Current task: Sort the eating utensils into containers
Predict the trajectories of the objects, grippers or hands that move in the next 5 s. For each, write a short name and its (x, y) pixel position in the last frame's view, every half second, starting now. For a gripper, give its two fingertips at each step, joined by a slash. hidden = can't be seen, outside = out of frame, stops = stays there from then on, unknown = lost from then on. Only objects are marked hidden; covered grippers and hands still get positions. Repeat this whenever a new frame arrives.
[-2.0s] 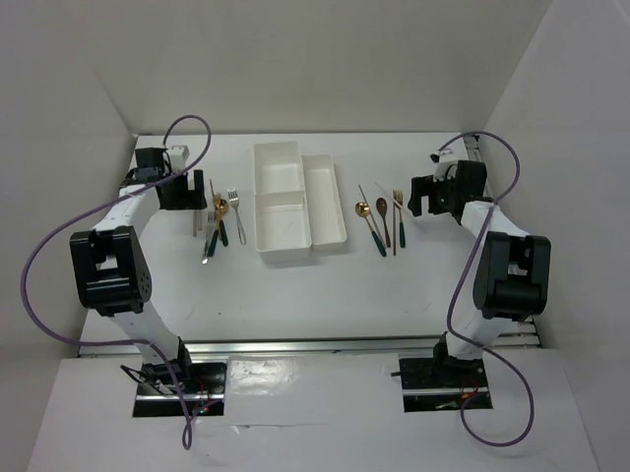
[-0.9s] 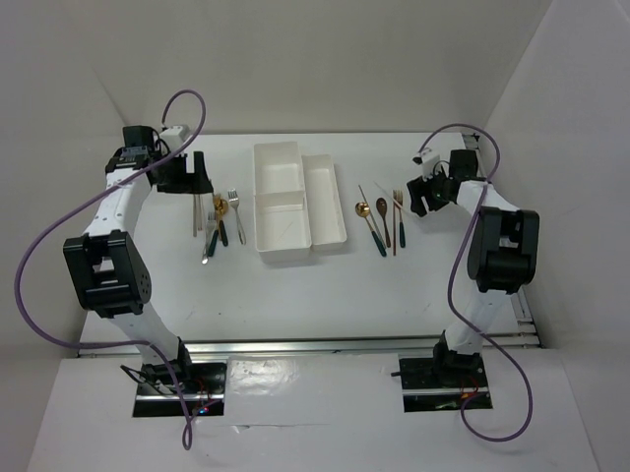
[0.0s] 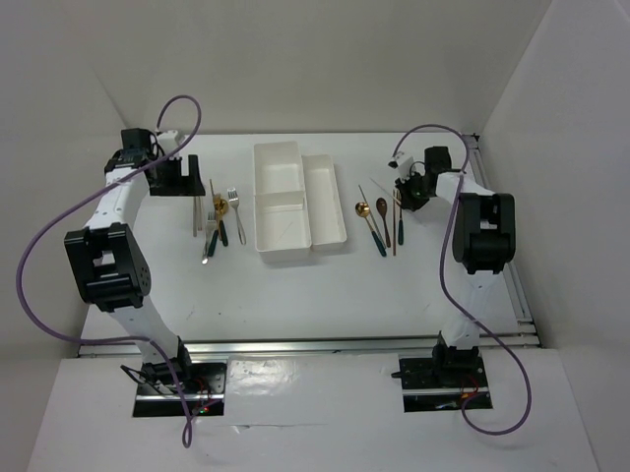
white chopstick: (394, 199) (400, 184) (336, 193) (330, 207) stops
gold fork with green handle: (400, 216) (400, 216) (400, 216) (400, 216) (400, 216) (400, 216) (403, 209) (401, 183) (322, 112) (283, 148) (280, 156)
robot's left gripper: (177, 193)/(204, 192) (168, 199)/(196, 198) (160, 203)/(190, 197) (150, 198)/(181, 192) (161, 204)/(191, 200) (161, 196)/(192, 192) (158, 195)/(189, 192) (158, 194)/(188, 192) (164, 200)/(194, 197) (168, 205)/(197, 203) (168, 206)/(197, 204)
robot's right gripper: (403, 207)/(403, 207) (401, 196)/(401, 196) (332, 186)/(332, 186) (321, 205)/(335, 210) (375, 175)/(387, 174) (401, 227)/(410, 226) (401, 222)/(406, 222) (406, 187)/(406, 187) (312, 126)/(312, 126) (288, 155)/(288, 155) (284, 161)/(284, 161)

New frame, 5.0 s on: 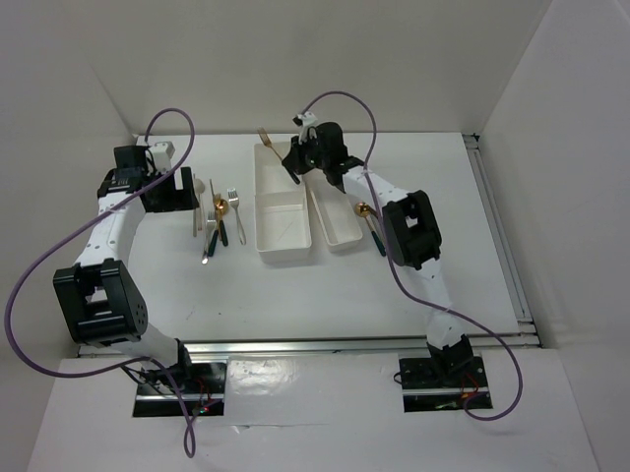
gold fork with green handle: (280, 156) (285, 172) (291, 176) stops
gold spoon with green handle: (371, 228) (371, 228) (371, 228) (371, 228) (371, 228) (366, 230) (365, 230) (365, 230) (365, 230) (364, 233) (357, 217)
robot's right gripper: (283, 163)/(283, 163) (276, 180)/(289, 172) (372, 120)/(383, 117) (390, 219)/(394, 218) (379, 235)/(383, 233) (378, 229)/(381, 227) (371, 231)/(375, 229) (371, 229)/(378, 226) (359, 236)/(366, 233) (363, 240)/(366, 238) (383, 214)/(383, 214)

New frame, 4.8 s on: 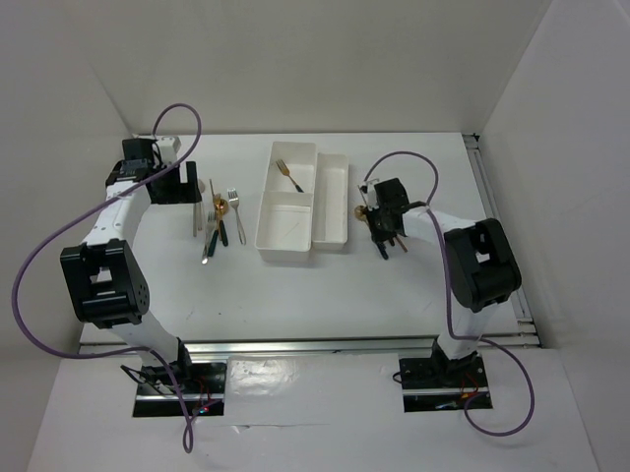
gold spoon with green handle: (372, 231) (326, 188) (288, 205) (286, 219) (285, 227) stops
silver fork: (209, 237) (209, 237) (209, 237) (209, 237) (209, 237) (209, 237) (209, 237) (210, 198) (236, 134) (299, 159) (298, 170)
robot's left gripper: (171, 199)/(200, 198) (172, 210)/(201, 209) (169, 210)/(198, 208) (169, 213)/(198, 211) (195, 230)/(202, 229) (200, 243)/(212, 242) (210, 246)/(212, 246) (205, 229)/(206, 229) (239, 142)/(240, 142) (293, 168)/(294, 168) (292, 175)/(293, 176)
robot's right gripper: (376, 236)/(376, 236) (341, 176)/(341, 176) (291, 211)/(291, 211) (280, 219)/(295, 215) (299, 184)/(315, 178) (318, 179)/(334, 174) (322, 178)/(337, 174) (323, 179)/(338, 175) (341, 177)/(360, 173) (380, 184)/(400, 182) (381, 186)/(402, 184)

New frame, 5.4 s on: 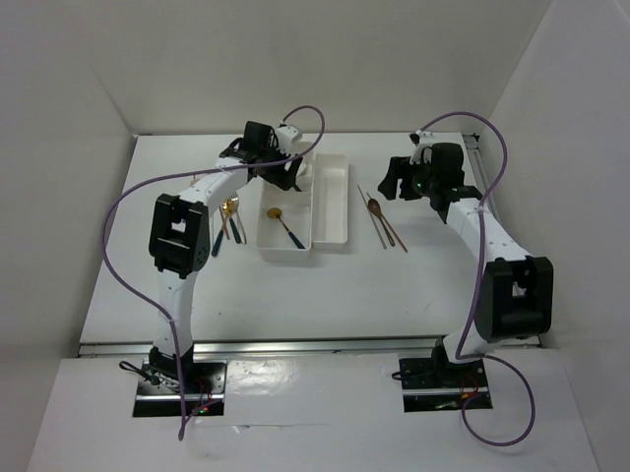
robot's left gripper: (275, 171)/(294, 182) (214, 184)/(224, 186) (217, 244)/(221, 244) (226, 215)/(235, 215) (233, 224)/(241, 223) (229, 227)/(238, 226) (222, 213)/(232, 212) (224, 214)/(233, 213) (237, 214)/(247, 213) (239, 218)/(248, 217) (235, 219)/(245, 218)
robot's right gripper: (380, 187)/(400, 185) (371, 192)/(391, 189) (368, 194)/(388, 191) (368, 194)/(388, 191) (368, 194)/(388, 191) (368, 195)/(388, 192) (367, 195)/(387, 193) (367, 195)/(387, 193) (368, 199)/(388, 196) stops

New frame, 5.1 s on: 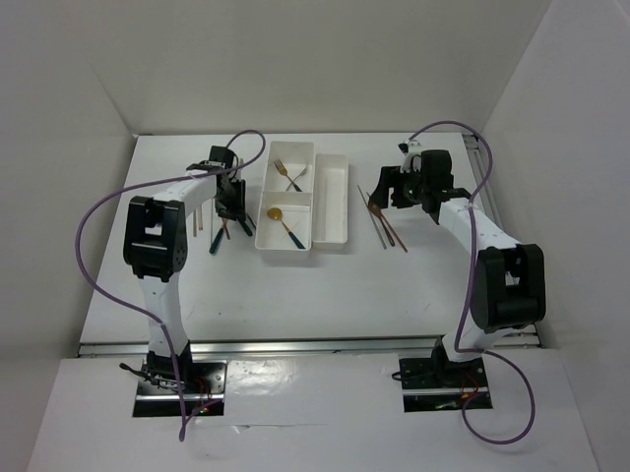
gold fork with green handle: (237, 214) (251, 184) (265, 154) (279, 145) (285, 159) (280, 165) (277, 164) (277, 164) (277, 164) (280, 164) (282, 164)
silver fork: (244, 206) (249, 206) (254, 206) stops
robot's left gripper: (236, 219)/(245, 219) (236, 220)/(236, 220) (230, 167)/(230, 167) (281, 160)/(281, 160) (281, 165)/(281, 165) (270, 172)/(283, 178) (220, 185)/(232, 186) (233, 224)/(244, 224) (247, 217)/(259, 216) (255, 210)/(267, 210) (258, 210)/(258, 210)

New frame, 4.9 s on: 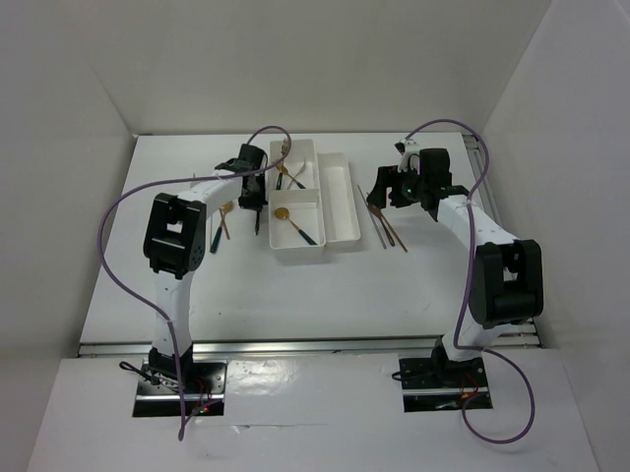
silver fork: (259, 207) (240, 190) (272, 161) (297, 150) (300, 164) (300, 173) stops
gold spoon with green handle: (220, 224) (220, 224) (220, 224) (220, 224) (220, 224) (220, 224) (220, 224) (220, 224) (220, 224) (219, 209) (216, 187)
robot's left gripper: (258, 210)/(258, 210) (236, 201)/(236, 201) (275, 145)/(275, 145) (297, 155)/(297, 155) (290, 163)/(297, 167) (263, 144)/(273, 147) (209, 231)/(220, 232) (209, 246)/(218, 247) (213, 232)/(221, 233) (215, 232)/(218, 232) (235, 144)/(238, 145)

